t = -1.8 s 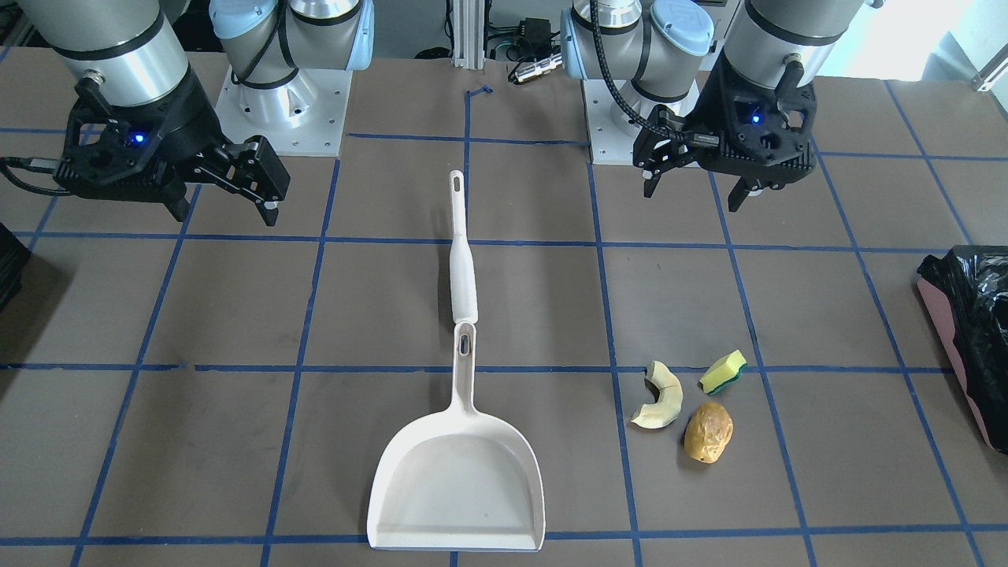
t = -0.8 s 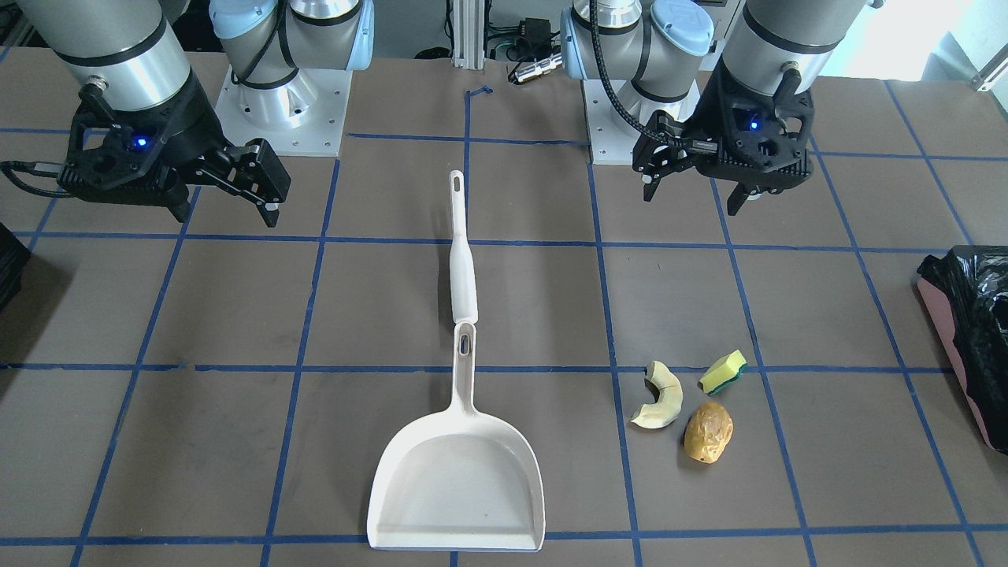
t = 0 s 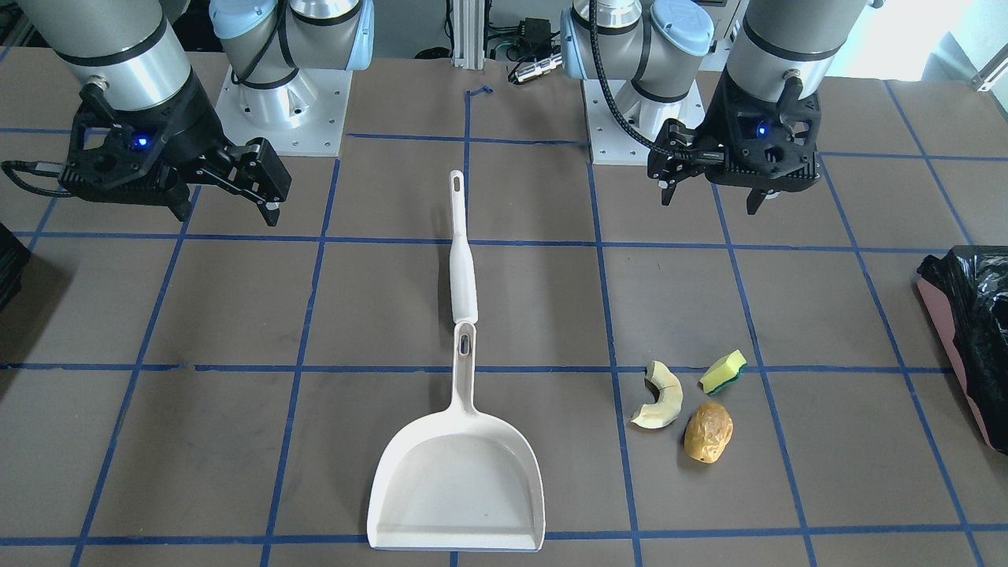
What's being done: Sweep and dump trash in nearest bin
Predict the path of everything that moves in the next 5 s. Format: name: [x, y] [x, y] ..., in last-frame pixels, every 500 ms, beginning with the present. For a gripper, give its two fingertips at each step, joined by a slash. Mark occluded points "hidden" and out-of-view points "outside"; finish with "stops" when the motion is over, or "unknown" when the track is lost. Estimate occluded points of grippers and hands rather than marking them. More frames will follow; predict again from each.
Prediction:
robot's left gripper: [744, 210]/[667, 202] [742, 212]/[666, 203] [743, 213]/[666, 205] [747, 229]/[669, 221] [762, 256]/[682, 250] [766, 295]/[685, 289] [718, 356]/[640, 349] [625, 393]/[552, 390] [553, 395]/[486, 395] [506, 382]/[451, 381] [493, 372]/[438, 369]
robot's right gripper: [271, 220]/[189, 215] [271, 220]/[189, 215] [271, 220]/[189, 214] [272, 220]/[191, 214] [327, 222]/[255, 219] [417, 213]/[354, 216] [454, 220]/[399, 224] [465, 212]/[413, 216] [472, 208]/[422, 211] [472, 207]/[430, 210] [467, 208]/[437, 210]

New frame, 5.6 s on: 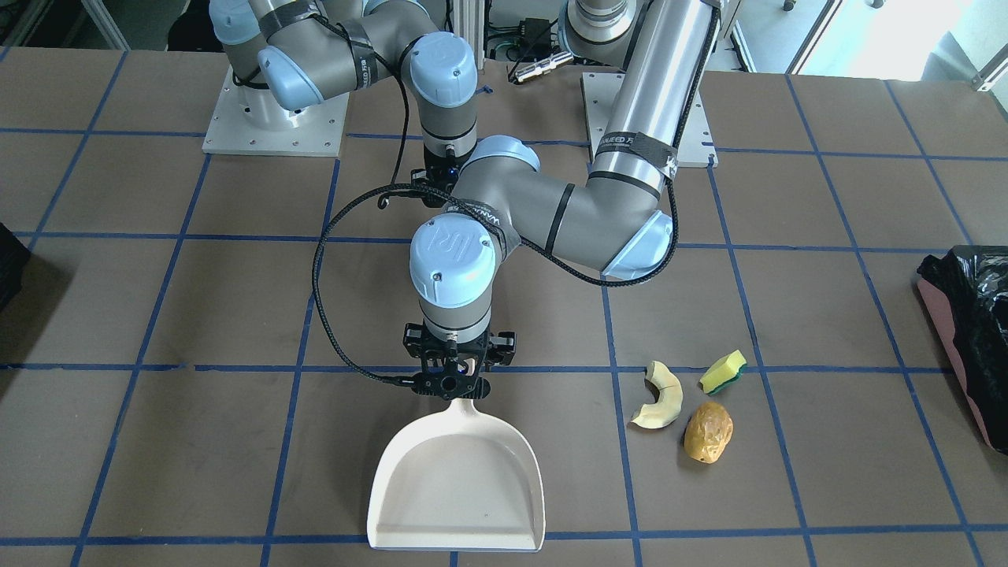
white hand brush: hidden hidden [455, 255] [447, 255] [433, 255] [447, 260] [479, 269] [515, 277] [550, 283] [578, 287] [600, 290]
white dustpan: [457, 468] [451, 468] [470, 468] [529, 464] [612, 456] [707, 442] [809, 423] [845, 390] [847, 361] [837, 346] [834, 342]
robot's left gripper: [485, 365]/[437, 360] [472, 362]/[451, 360] [482, 360]/[460, 357] [571, 361]/[548, 354] [688, 362]/[666, 349] [786, 363]/[765, 346] [906, 351]/[886, 332] [968, 327]/[949, 310] [945, 312]/[930, 295] [923, 322]/[913, 304] [933, 326]/[922, 308]
robot's right gripper: [466, 207]/[445, 208] [464, 207]/[449, 207] [466, 205]/[452, 205] [463, 201]/[449, 200] [468, 201]/[455, 196] [486, 210]/[474, 202] [532, 224]/[521, 215] [576, 235]/[565, 226] [598, 236]/[586, 227] [634, 236]/[621, 227] [652, 238]/[639, 230]

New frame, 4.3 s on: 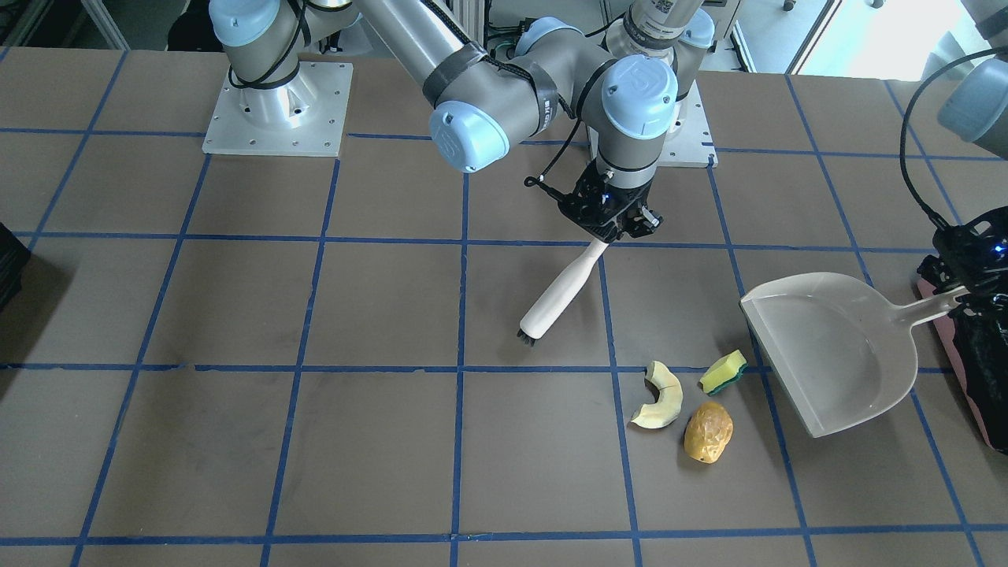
white hand brush: [567, 285] [589, 288] [610, 292] stops
white dustpan: [838, 348] [835, 344] [833, 342] [825, 359] [820, 372] [814, 386] [820, 387] [837, 376] [854, 365] [857, 353] [847, 352]
yellow-green sponge piece: [723, 372] [723, 372] [723, 372] [723, 372] [729, 380] [734, 389] [738, 393] stops
robot's left gripper: [947, 314]/[934, 296] [917, 327]/[907, 309] [937, 328]/[926, 310] [927, 342]/[915, 325] [916, 352]/[901, 335] [911, 360]/[895, 343] [915, 364]/[901, 347] [931, 346]/[916, 329] [960, 338]/[946, 320] [966, 343]/[957, 323] [973, 354]/[967, 334]
robot's right gripper: [617, 235]/[605, 227] [646, 238]/[633, 230] [655, 238]/[642, 230] stops

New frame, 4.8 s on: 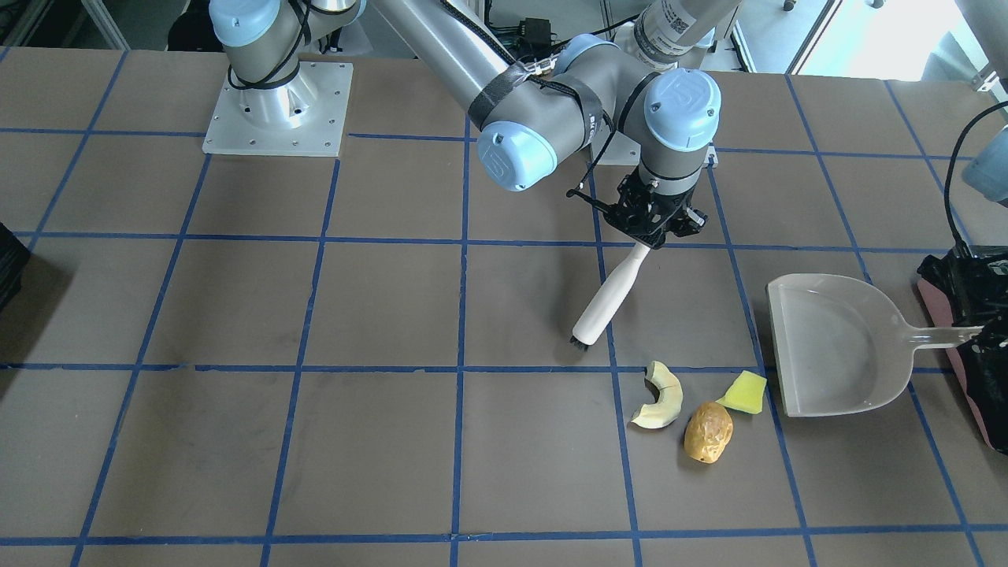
white hand brush: [611, 293] [619, 296] [627, 300] [638, 307] [659, 326] [680, 345] [702, 349] [725, 338] [744, 328] [692, 337] [664, 405]
white dustpan: [849, 345] [843, 362] [837, 379] [833, 392] [830, 391] [828, 391] [827, 391] [827, 391] [827, 391] [827, 391] [835, 401]
pale curved melon slice: [661, 397] [661, 397] [661, 397] [664, 399] [673, 409] [682, 419] [694, 426] [707, 430] [720, 435] stops
yellow-green sponge piece: [743, 392] [743, 392] [743, 392] [743, 392] [742, 393] [741, 393] [747, 396] [759, 400] [770, 403] stops
brown potato: [707, 432] [707, 432] [707, 432] [709, 433] [715, 440] [721, 447] [729, 456] [737, 467] [745, 477] stops
robot's left gripper: [961, 349]/[956, 330] [974, 363]/[967, 343] [949, 384]/[941, 364] [944, 389]/[937, 368] [945, 388]/[937, 368] [940, 385]/[932, 364] [937, 385]/[930, 364] [938, 385]/[930, 365] [938, 385]/[930, 365] stops
robot's right gripper: [661, 234]/[647, 226] [662, 234]/[649, 226] [672, 238]/[659, 231] [680, 246]/[666, 238] [692, 257]/[678, 250] [694, 274]/[678, 270] [708, 284]/[692, 284] [716, 268]/[701, 272] [717, 249]/[702, 253] [691, 253]/[675, 253] [652, 323]/[635, 320]

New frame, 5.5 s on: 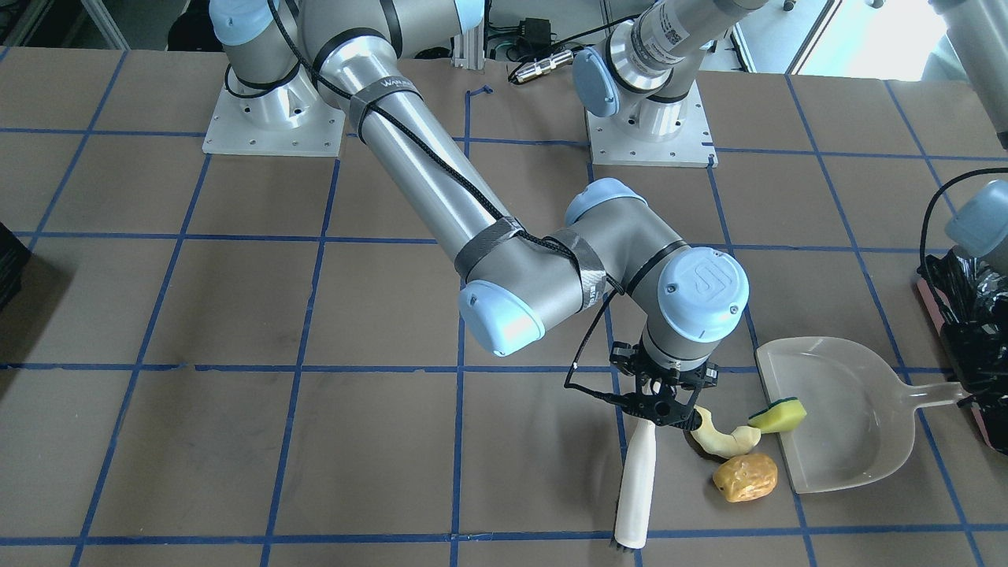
white hand brush: [638, 474] [678, 451] [720, 423] [762, 395] [778, 373] [732, 354] [628, 325] [524, 295] [492, 279] [472, 264] [465, 264]
white dustpan: [844, 411] [837, 417] [836, 417] [835, 417] [832, 417] [842, 410] [881, 393] [921, 375] [962, 355] [1003, 335] hidden
pale curved melon slice: [723, 436] [721, 435] [757, 421] [795, 407] [813, 397] [817, 387] [850, 369] [883, 350] [936, 337] [993, 324] hidden
yellow-green sponge piece: [776, 416] [776, 416] [787, 397] [800, 376] [805, 363] [815, 356] [849, 337] [884, 319] [938, 306] [996, 294] hidden
brown potato: [745, 477] [745, 477] [774, 474] [806, 470] [821, 467] [832, 461] [878, 444] [925, 427] hidden hidden hidden
robot's left gripper: [960, 404]/[951, 383] [954, 413]/[945, 392] [952, 414]/[944, 393] [951, 414]/[942, 393] [947, 413]/[939, 392] [941, 417]/[933, 396] [972, 398]/[961, 377] outside outside outside outside
robot's right gripper: [659, 383]/[642, 379] [667, 362]/[651, 362] [691, 334]/[676, 339] [722, 314]/[708, 322] [758, 283]/[741, 287] [732, 275]/[713, 276] [623, 257]/[606, 255] [528, 223]/[513, 221] [489, 206]/[475, 205] [479, 203]/[464, 202] [470, 202]/[456, 202]

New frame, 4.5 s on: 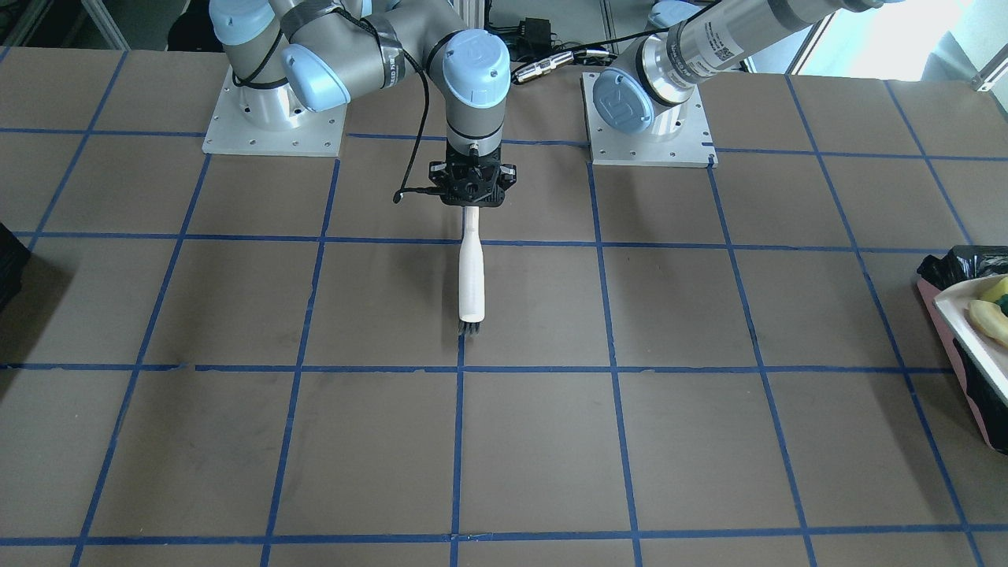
robot's right gripper: [478, 203]/[464, 202] [470, 202]/[455, 202] [470, 202]/[456, 201] [470, 203]/[456, 201] [471, 204]/[455, 203] [484, 207]/[443, 203] [497, 218]/[443, 215] [492, 194]/[420, 194] [375, 169]/[293, 172] [334, 153]/[250, 155] [292, 162]/[203, 160]

